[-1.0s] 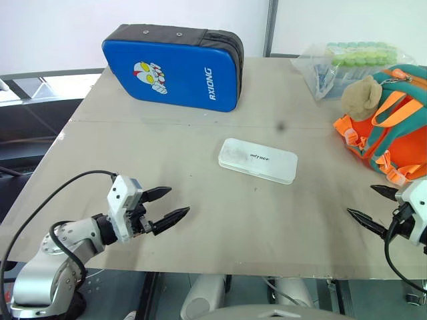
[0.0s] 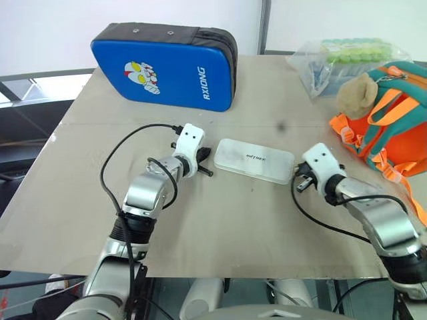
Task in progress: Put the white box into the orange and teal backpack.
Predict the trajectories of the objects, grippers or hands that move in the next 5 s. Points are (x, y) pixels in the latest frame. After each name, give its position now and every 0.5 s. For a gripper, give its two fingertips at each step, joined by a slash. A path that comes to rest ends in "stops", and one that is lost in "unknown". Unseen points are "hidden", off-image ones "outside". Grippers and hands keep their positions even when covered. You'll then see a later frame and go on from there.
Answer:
white plastic box: (256, 161) (239, 170) (236, 180) (230, 180) (220, 179) (234, 139) (241, 121) (197, 93) (141, 101) (161, 102) (229, 110)
orange and teal backpack: (391, 121) (391, 121) (391, 121) (391, 121) (391, 121) (391, 121) (390, 119) (352, 108) (288, 129) (276, 133) (276, 132)
tan plush zipper charm: (355, 97) (355, 97) (355, 97) (355, 97) (355, 97) (355, 97) (353, 93) (296, 74) (258, 135) (258, 145) (254, 143)
left gripper: (209, 153)/(211, 149) (199, 177)/(193, 173) (194, 189)/(183, 187) (197, 183)/(192, 187) (211, 177)/(206, 181) (225, 138)/(221, 142) (233, 120)/(228, 125) (193, 94)/(189, 99) (137, 105)/(134, 111) (159, 109)/(157, 112) (231, 122)/(227, 118)
right gripper: (292, 174)/(295, 167) (278, 167)/(279, 162) (274, 171)/(275, 167) (271, 170)/(272, 165) (266, 165)/(268, 159) (360, 155)/(394, 144) (352, 120)/(364, 115) (292, 77)/(300, 87) (272, 132)/(276, 136) (270, 143)/(272, 146) (270, 142)/(272, 145)

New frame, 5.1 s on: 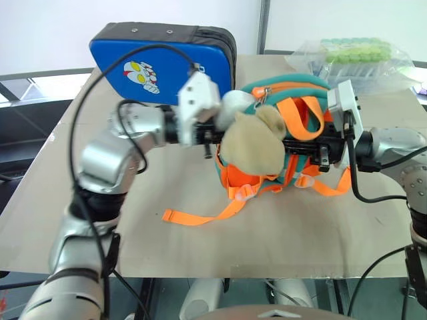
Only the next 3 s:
orange and teal backpack: (276, 132) (273, 129) (273, 130) (275, 128) (278, 126) (282, 123) (284, 131)
tan plush zipper charm: (254, 142) (243, 128) (253, 136) (256, 131) (232, 136) (209, 141) (197, 149)
left gripper: (246, 124)/(242, 119) (234, 128)/(230, 120) (226, 140)/(217, 138) (259, 132)/(249, 133) (235, 136)/(225, 135) (211, 141)/(201, 138) (204, 152)/(186, 142)
right gripper: (270, 142)/(272, 145) (264, 137)/(267, 141) (269, 138)/(272, 141) (276, 138)/(279, 139) (287, 132)/(290, 132) (298, 126)/(302, 124) (301, 145)/(314, 128)

